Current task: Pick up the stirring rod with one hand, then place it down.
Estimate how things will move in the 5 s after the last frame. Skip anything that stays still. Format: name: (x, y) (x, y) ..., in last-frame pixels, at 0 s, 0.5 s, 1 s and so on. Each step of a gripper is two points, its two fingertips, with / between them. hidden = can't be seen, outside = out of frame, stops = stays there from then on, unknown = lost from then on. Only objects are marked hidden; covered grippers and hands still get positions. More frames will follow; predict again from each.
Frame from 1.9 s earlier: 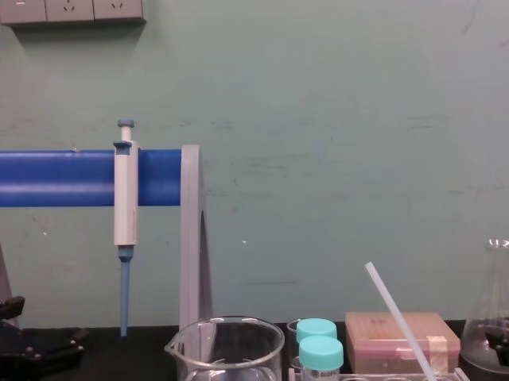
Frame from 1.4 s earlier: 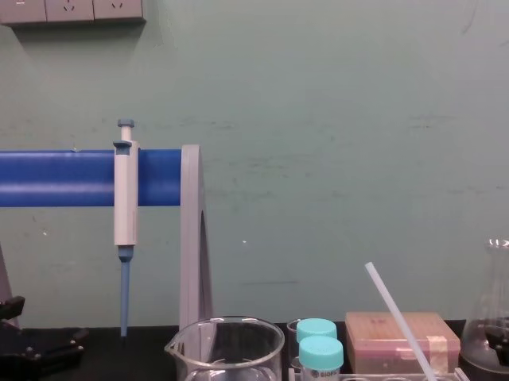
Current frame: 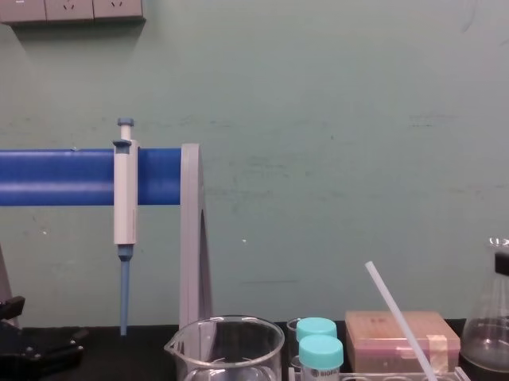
white plastic stirring rod: (409, 336) (409, 336) (409, 336) (409, 336) (409, 336) (409, 336) (410, 336) (421, 316) (434, 292) (439, 232) (443, 171)
right black gripper: (498, 264)/(507, 250) (438, 290)/(461, 269) (386, 313)/(420, 286) (366, 327)/(407, 299) (365, 329)/(403, 305) (373, 324)/(400, 308) (385, 318)/(398, 311) (397, 291)/(412, 285) (412, 257)/(428, 252) (420, 189)/(436, 186) (429, 121)/(444, 120)

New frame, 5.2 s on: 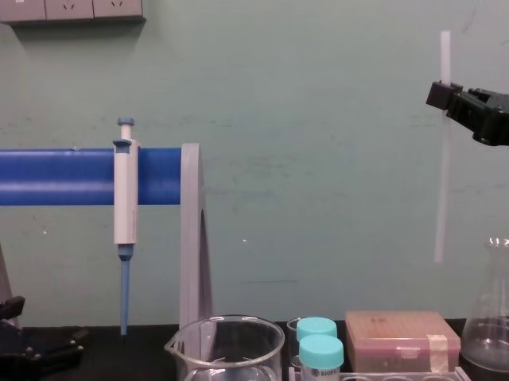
white plastic stirring rod: (445, 147) (444, 158) (444, 169) (443, 176) (442, 179) (441, 181) (445, 193) (454, 232) (453, 277) (445, 295) (438, 312)
right black gripper: (432, 94)/(448, 94) (430, 106)/(445, 105) (428, 117)/(444, 116) (426, 123)/(442, 123) (425, 127)/(441, 126) (424, 129)/(440, 128) (428, 139)/(445, 138) (434, 178)/(451, 176) (431, 231)/(447, 227) (425, 260)/(441, 256) (420, 288)/(435, 284)

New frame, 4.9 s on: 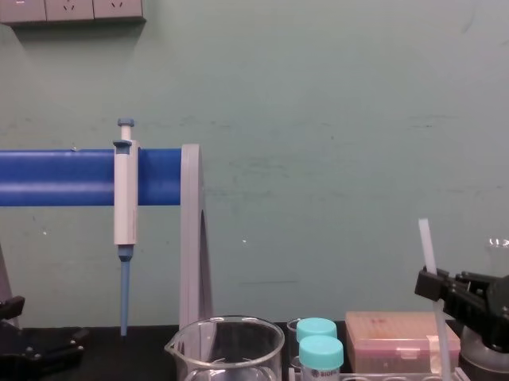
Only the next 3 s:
white plastic stirring rod: (438, 309) (438, 320) (435, 323) (415, 332) (403, 337) stops
right black gripper: (420, 283)/(435, 279) (420, 299)/(434, 295) (417, 304)/(432, 295) (408, 308)/(429, 288) (438, 297)/(466, 276) (479, 322)/(485, 308) (491, 342)/(481, 331)

